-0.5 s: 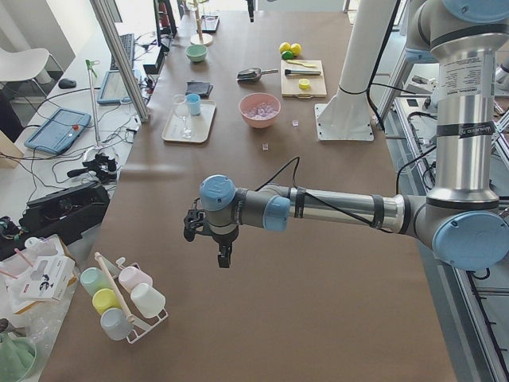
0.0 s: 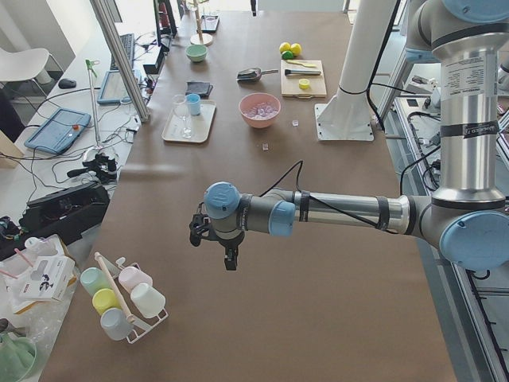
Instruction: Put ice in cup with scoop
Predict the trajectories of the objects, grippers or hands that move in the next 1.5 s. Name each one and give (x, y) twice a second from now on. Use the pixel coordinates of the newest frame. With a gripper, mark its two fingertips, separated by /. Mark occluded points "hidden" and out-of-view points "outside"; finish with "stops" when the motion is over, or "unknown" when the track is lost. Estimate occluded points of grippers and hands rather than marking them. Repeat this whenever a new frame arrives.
robot's left gripper: (234, 264)/(236, 237) (236, 266)/(237, 239) (233, 260)/(235, 233) (244, 273)/(245, 246)

